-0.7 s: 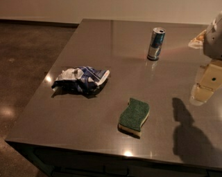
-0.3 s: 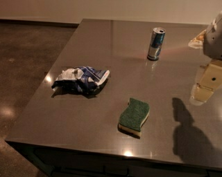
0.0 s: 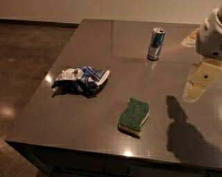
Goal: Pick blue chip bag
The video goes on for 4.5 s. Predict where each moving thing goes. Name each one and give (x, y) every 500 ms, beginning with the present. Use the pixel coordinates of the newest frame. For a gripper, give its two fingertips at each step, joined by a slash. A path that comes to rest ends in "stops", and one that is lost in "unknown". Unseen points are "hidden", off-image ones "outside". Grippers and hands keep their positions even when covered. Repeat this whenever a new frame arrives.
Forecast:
blue chip bag: (81, 80) (81, 80) (81, 80) (81, 80) (81, 80) (81, 80) (82, 79) (83, 77) (86, 70) (88, 64)
robot gripper: (189, 100)/(184, 44) (159, 94)/(156, 43) (133, 90)/(134, 45) (112, 89)/(116, 49) (97, 92)/(103, 56) (89, 94)/(95, 62) (87, 92)/(92, 70) (89, 87)/(91, 76) (93, 77)/(94, 68) (96, 68)/(97, 60)

